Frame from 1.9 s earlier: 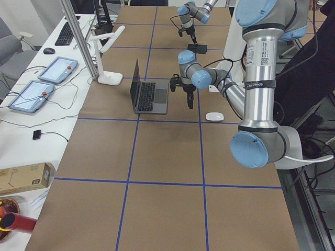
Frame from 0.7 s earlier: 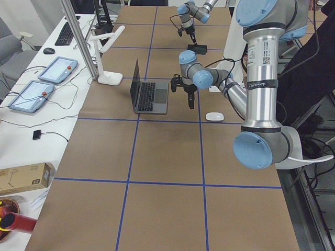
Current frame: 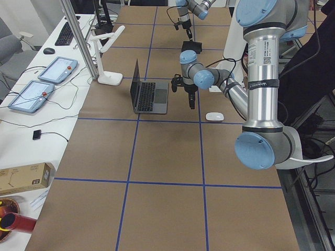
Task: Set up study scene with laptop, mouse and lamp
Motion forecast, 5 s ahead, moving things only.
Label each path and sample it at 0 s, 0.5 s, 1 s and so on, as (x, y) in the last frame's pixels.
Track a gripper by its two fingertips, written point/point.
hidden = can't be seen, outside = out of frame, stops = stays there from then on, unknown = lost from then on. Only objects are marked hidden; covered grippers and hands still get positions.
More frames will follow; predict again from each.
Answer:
black mouse pad: (192, 47) (184, 45) (177, 43) (170, 43) (162, 46) (158, 46) (155, 43) (154, 42) (154, 48) (155, 57) (156, 66)
robot's left gripper: (193, 109)/(193, 98) (194, 109)/(194, 99) (198, 106)/(196, 96) (203, 110)/(200, 100) (208, 112)/(205, 103) (210, 116)/(207, 106) (210, 117)/(208, 107) (213, 117)/(211, 107) (213, 117)/(211, 107) (215, 118)/(213, 108) (215, 118)/(214, 109)
robot's right gripper: (192, 41)/(191, 41) (187, 37)/(187, 37) (179, 36)/(179, 36) (171, 35)/(171, 35) (162, 39)/(162, 39) (158, 39)/(157, 39) (154, 36)/(154, 36) (153, 35)/(153, 35) (153, 36)/(152, 33) (154, 36)/(150, 30) (153, 35)/(149, 29)

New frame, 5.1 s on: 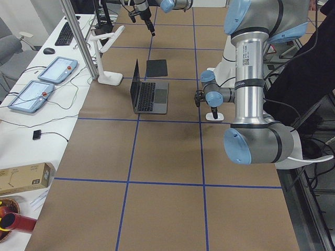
white computer mouse: (215, 117) (215, 117) (215, 117) (215, 117) (215, 117) (215, 117) (215, 117) (215, 117) (212, 114) (208, 112) (201, 104)
robot's left gripper: (216, 118)/(214, 109) (217, 119)/(216, 110) (217, 121)/(217, 111) (218, 120)/(217, 111) (217, 120)/(217, 112) (217, 121)/(217, 112) (216, 120)/(217, 113) (216, 120)/(217, 113) (216, 119)/(216, 112) (211, 116)/(211, 108) (204, 110)/(204, 103)

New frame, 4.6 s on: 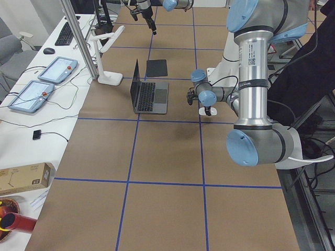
white computer mouse: (208, 111) (200, 102) (192, 93) (183, 85) (175, 80) (170, 74) (166, 67) (161, 64) (158, 64) (155, 65) (155, 68)
robot's left gripper: (210, 115)/(210, 108) (203, 109)/(202, 101) (195, 100)/(195, 93) (186, 89)/(186, 82) (176, 84)/(176, 77) (171, 77)/(171, 70) (167, 70)/(167, 64) (163, 67)/(163, 61) (159, 66)/(159, 60) (157, 66)/(157, 61) (157, 69)/(157, 63)
robot's right gripper: (155, 34)/(151, 28) (157, 32)/(152, 27) (158, 32)/(153, 26) (157, 30)/(153, 24) (157, 29)/(153, 23) (156, 29)/(153, 23) (155, 28)/(152, 22) stops

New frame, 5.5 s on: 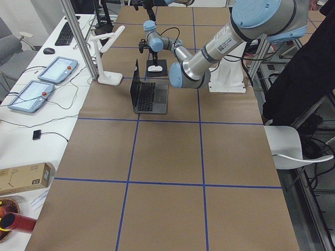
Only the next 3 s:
robot's left gripper: (157, 66)/(157, 60) (163, 68)/(164, 60) (157, 81)/(161, 72) (145, 103)/(151, 92) (124, 135)/(132, 121) (119, 166)/(127, 150) (130, 178)/(137, 161)
robot's right gripper: (154, 25)/(151, 19) (156, 22)/(152, 16) (152, 17)/(150, 11) (153, 8)/(153, 2) (158, 1)/outside (160, 2)/outside (162, 2)/outside

